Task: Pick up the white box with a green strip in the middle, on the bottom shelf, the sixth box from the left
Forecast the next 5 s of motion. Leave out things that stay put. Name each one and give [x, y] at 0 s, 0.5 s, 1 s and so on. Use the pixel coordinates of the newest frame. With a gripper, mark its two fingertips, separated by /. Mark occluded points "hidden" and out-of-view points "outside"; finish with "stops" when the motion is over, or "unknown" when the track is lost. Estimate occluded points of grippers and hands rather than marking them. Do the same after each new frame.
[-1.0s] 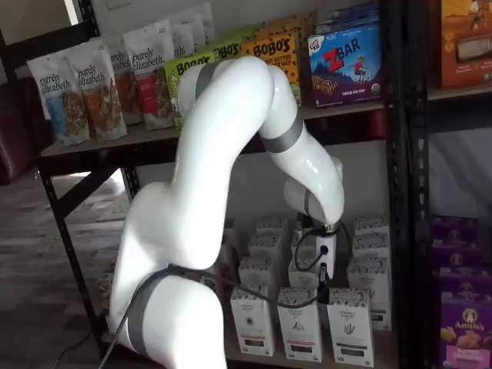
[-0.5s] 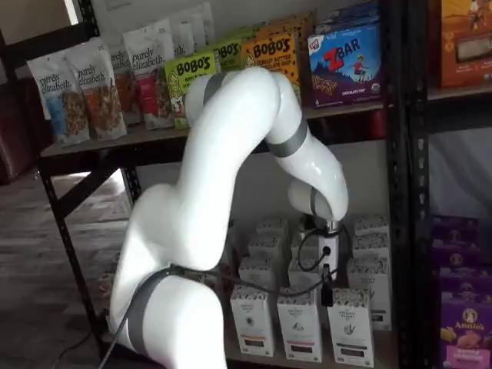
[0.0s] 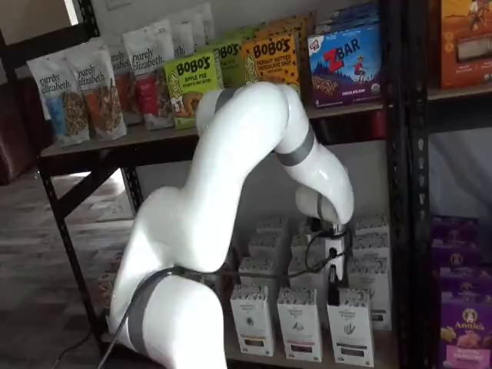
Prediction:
white box with green strip: [351, 328] [351, 328] [351, 328] [351, 328] [351, 328] [351, 328] [350, 330] [349, 332] [345, 333] [337, 334] [323, 329]
gripper: [334, 297]/[336, 274] [339, 299]/[340, 276] [340, 303]/[342, 281] [340, 309]/[341, 286] [341, 311]/[342, 289] [340, 310]/[341, 291] [340, 310]/[341, 295] [338, 313]/[339, 297] [336, 313]/[337, 299] [326, 314]/[327, 299] [311, 310]/[313, 295]

